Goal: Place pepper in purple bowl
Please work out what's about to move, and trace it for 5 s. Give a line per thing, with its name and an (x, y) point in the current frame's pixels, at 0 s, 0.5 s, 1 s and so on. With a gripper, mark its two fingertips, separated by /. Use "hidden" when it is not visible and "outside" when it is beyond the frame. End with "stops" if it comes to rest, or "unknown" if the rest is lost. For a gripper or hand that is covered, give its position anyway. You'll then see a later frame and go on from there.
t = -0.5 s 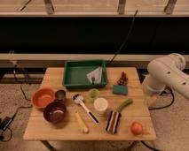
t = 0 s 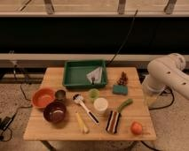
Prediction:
robot's right gripper: (146, 107)/(141, 90) (146, 107)/(141, 90) (146, 107)/(141, 90) (146, 107)/(141, 90) (143, 105)/(138, 89) (138, 105)/(132, 90) (135, 107)/(130, 94) (132, 108)/(127, 95) (131, 109)/(125, 97) (129, 108)/(126, 102) (129, 104)/(128, 102)

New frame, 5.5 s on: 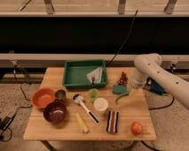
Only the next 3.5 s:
green pepper: (122, 95) (116, 92) (114, 91) (109, 92) (93, 95) (74, 99) (62, 106) (57, 112)
robot's right gripper: (129, 95)/(128, 93) (120, 90)/(119, 88) (120, 90)/(119, 88) (117, 91)/(116, 89) (98, 94)/(97, 92) (79, 97)/(78, 95) (67, 104)/(65, 102) (66, 112)/(58, 103)

